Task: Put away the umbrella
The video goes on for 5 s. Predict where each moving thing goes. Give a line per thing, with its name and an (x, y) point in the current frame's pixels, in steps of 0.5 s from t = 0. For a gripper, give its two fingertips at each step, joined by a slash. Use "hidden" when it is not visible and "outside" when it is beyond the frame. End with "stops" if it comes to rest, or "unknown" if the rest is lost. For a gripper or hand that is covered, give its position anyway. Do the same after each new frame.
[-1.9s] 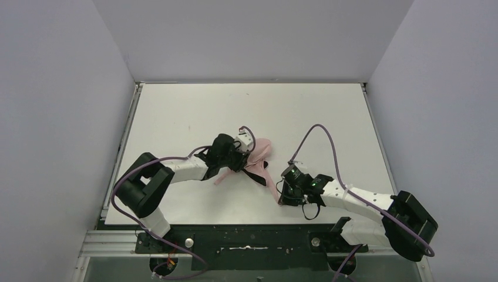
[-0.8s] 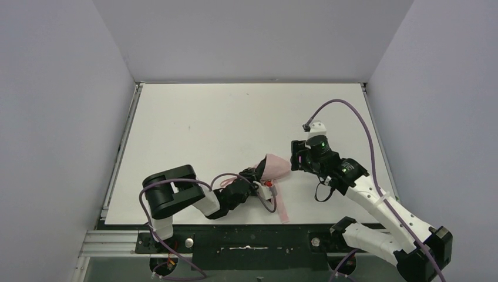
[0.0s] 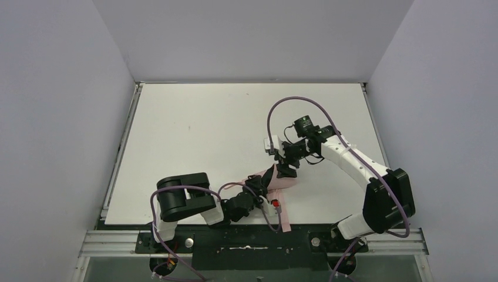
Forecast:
robot's left gripper: (261, 178)/(262, 183) (262, 178)/(262, 184) (260, 176)/(261, 188) (253, 171)/(261, 187) (200, 142)/(219, 146) (226, 139)/(241, 146) (248, 154)/(258, 165) (252, 168)/(259, 178) (255, 172)/(257, 175) stops
robot's right gripper: (277, 176)/(274, 159) (274, 185)/(269, 170) (271, 182)/(268, 173) (269, 176)/(267, 166) (269, 173)/(267, 164) (268, 174)/(267, 167) (268, 175)/(267, 168) (267, 175)/(266, 169) (266, 175)/(266, 169) (268, 177)/(274, 157) (287, 172)/(305, 172)

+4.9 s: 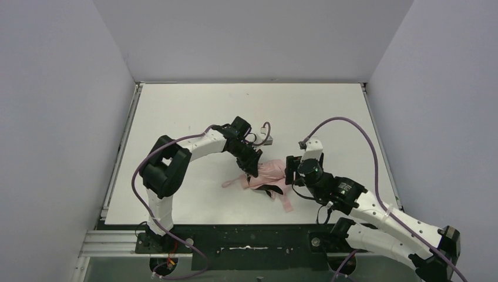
pink folding umbrella: (265, 177) (265, 176) (265, 176) (264, 177) (263, 178) (265, 176) (269, 177) (274, 180) (277, 183) stops
robot's left gripper: (256, 173)/(257, 175) (254, 172)/(255, 174) (254, 172)/(255, 174) (254, 173)/(255, 174) (253, 175)/(255, 177) (257, 173)/(258, 175) (259, 173)/(260, 175) (263, 176)/(263, 178) (268, 180)/(268, 182) stops
robot's right gripper: (286, 170)/(304, 167) (284, 182)/(299, 188) (281, 182)/(283, 183) (268, 195)/(269, 195) (261, 199)/(264, 197) (257, 201)/(267, 192) (300, 163)/(317, 161) (314, 141)/(334, 144) (288, 143)/(299, 132) (286, 172)/(286, 155) (283, 180)/(281, 166)

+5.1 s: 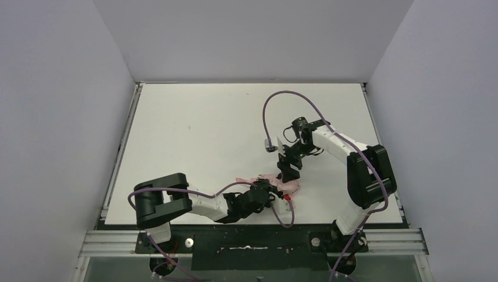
pink folding umbrella: (278, 186) (276, 187) (270, 186) (263, 175) stops
robot's left gripper: (267, 181)/(267, 184) (250, 177)/(255, 190) (223, 159)/(239, 174) (236, 155)/(248, 168) (248, 161)/(256, 176) (253, 166)/(260, 181) (257, 170)/(260, 177) (257, 171)/(260, 177) (257, 173)/(261, 178) (256, 178)/(261, 182) (256, 179)/(261, 182)
robot's right gripper: (283, 181)/(281, 167) (281, 184)/(281, 176) (277, 183)/(276, 175) (268, 175)/(267, 166) (268, 174)/(267, 166) (268, 174)/(267, 166) (267, 174)/(267, 166) (272, 168)/(279, 152) (290, 170)/(306, 171) (291, 176)/(300, 182) (285, 179)/(293, 185)

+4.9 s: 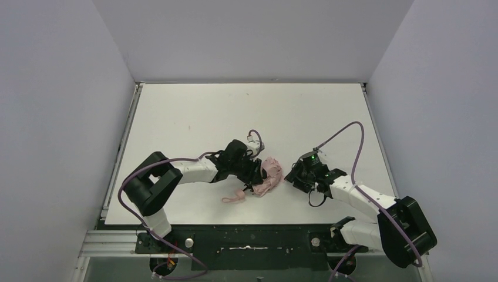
robot's right gripper: (286, 178)/(294, 184) (281, 175)/(292, 181) (279, 176)/(290, 180) (282, 178)/(287, 179) (278, 174)/(280, 175) (281, 173)/(282, 174) (290, 178)/(291, 178) (294, 190)/(298, 192) (284, 169)/(298, 174) (279, 167)/(292, 171) (276, 170)/(289, 172)

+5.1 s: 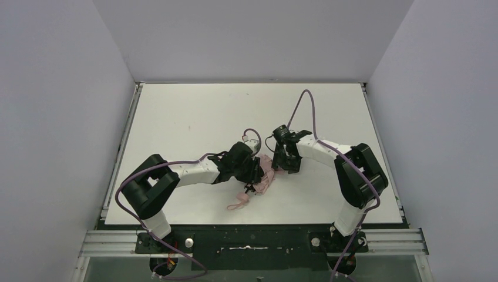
robot's right gripper: (277, 170)/(289, 173) (278, 172)/(287, 174) (277, 171)/(279, 172) (274, 170)/(275, 170) (279, 182)/(281, 182) (282, 179)/(284, 180) (275, 172)/(276, 173) (272, 165)/(274, 166) (272, 160)/(273, 161) (269, 157)/(270, 158) (265, 156)/(267, 158)

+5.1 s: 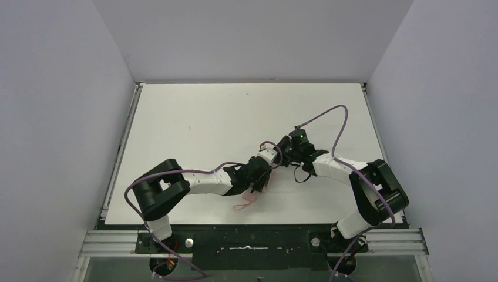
pink folding umbrella: (262, 180) (265, 184) (264, 189) (263, 191) (263, 190) (263, 189) (263, 189) (263, 186) (261, 177) (260, 168) (259, 163)
robot's left gripper: (257, 177)/(263, 182) (263, 183)/(268, 188) (261, 188)/(266, 195) (250, 178)/(259, 195) (236, 170)/(242, 175) (217, 177)/(218, 177) (221, 184)/(222, 185) (230, 186)/(231, 187) (233, 185)/(234, 185) (235, 162)/(236, 162) (203, 146)/(213, 147)
robot's right gripper: (264, 155)/(266, 157) (261, 153)/(263, 155) (288, 145)/(299, 151) (296, 160)/(309, 165) (300, 163)/(313, 167) (302, 187)/(306, 188) (294, 195)/(297, 195) (286, 194)/(288, 194) (278, 193)/(280, 193) (280, 165)/(283, 166) (295, 148)/(307, 148)

